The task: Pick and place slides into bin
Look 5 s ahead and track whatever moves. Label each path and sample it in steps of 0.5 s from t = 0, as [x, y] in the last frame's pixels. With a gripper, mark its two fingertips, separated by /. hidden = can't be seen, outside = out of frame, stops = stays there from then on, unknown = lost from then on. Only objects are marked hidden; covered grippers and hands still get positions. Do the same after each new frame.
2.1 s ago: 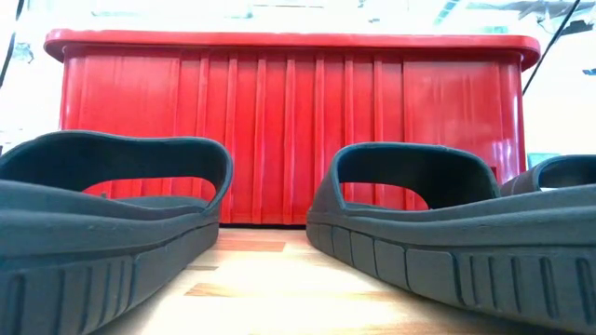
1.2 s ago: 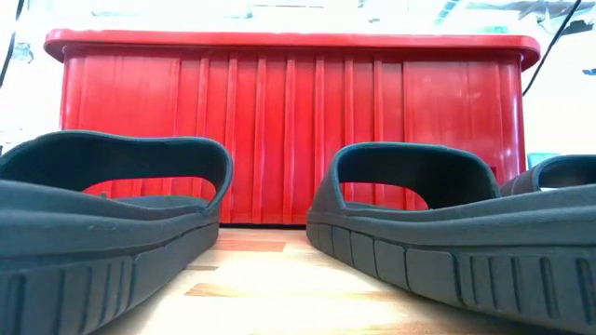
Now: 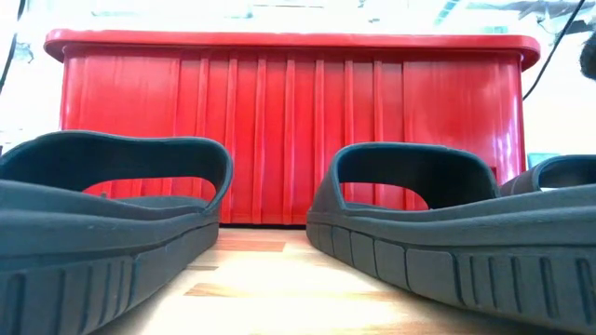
black slide sandal: hidden hidden [403, 1] [402, 17] [395, 45] [386, 87] hidden hidden hidden hidden hidden
right gripper: outside outside outside [384, 30]/[393, 28] [380, 58]/[389, 56] [378, 106]/[388, 104] [381, 133]/[390, 132] [382, 152]/[391, 150] [384, 166]/[393, 164] [386, 169]/[395, 167] [387, 171]/[397, 169]

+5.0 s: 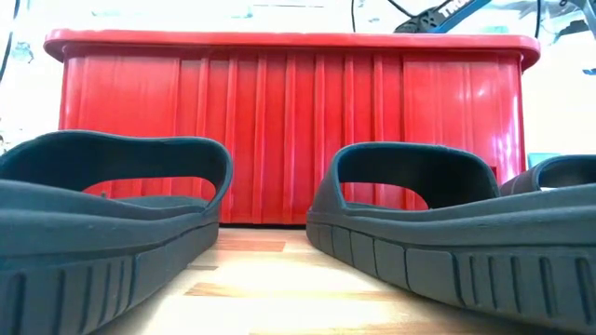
right gripper: [387, 171]/[397, 169] [395, 177]/[404, 175] [397, 178]/[409, 176] [396, 178]/[416, 176] [397, 167]/[421, 165] [404, 139]/[428, 138] [419, 100]/[442, 98] [444, 45]/[460, 43] [475, 19]/[492, 17] outside outside

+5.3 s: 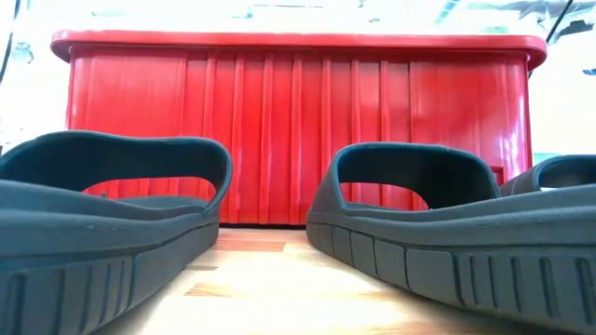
black slide sandal: [568, 203] [568, 203] [568, 203] [568, 203] [569, 188] [575, 136] [580, 37] hidden hidden hidden hidden
right gripper: outside [585, 158]/[594, 172] [562, 169]/[575, 178] [539, 180]/[555, 183] [541, 164]/[557, 166] [558, 105]/[573, 107] [577, 37]/[590, 39] outside outside outside outside

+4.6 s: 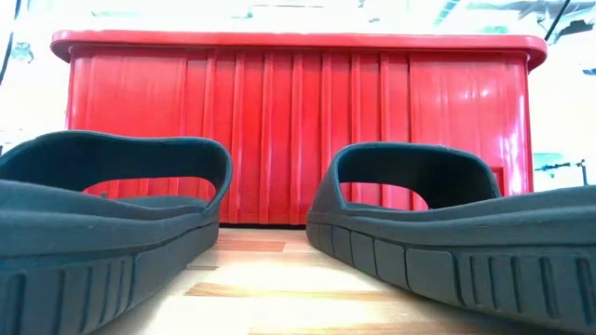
black slide sandal: hidden [366, 4] [356, 21] [345, 61] hidden hidden hidden hidden hidden hidden hidden
right gripper: outside [354, 13]/[363, 11] [346, 32]/[355, 30] [336, 70]/[346, 69] [330, 106]/[339, 105] [326, 122]/[335, 121] [329, 134]/[338, 132] [336, 150]/[345, 148] [343, 166]/[353, 164] [351, 174]/[360, 172] [354, 175]/[363, 173]

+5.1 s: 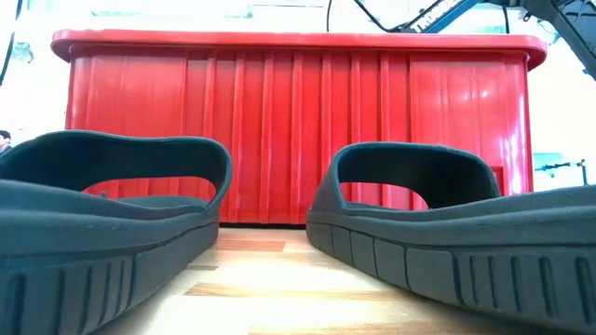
right gripper: [354, 175]/[363, 173] [356, 175]/[365, 173] [356, 174]/[365, 172] [356, 173]/[365, 171] [357, 174]/[366, 172] [359, 176]/[368, 174] [363, 178]/[372, 177] [365, 180]/[374, 178] [364, 180]/[375, 178] [364, 180]/[381, 178] [363, 180]/[386, 178]

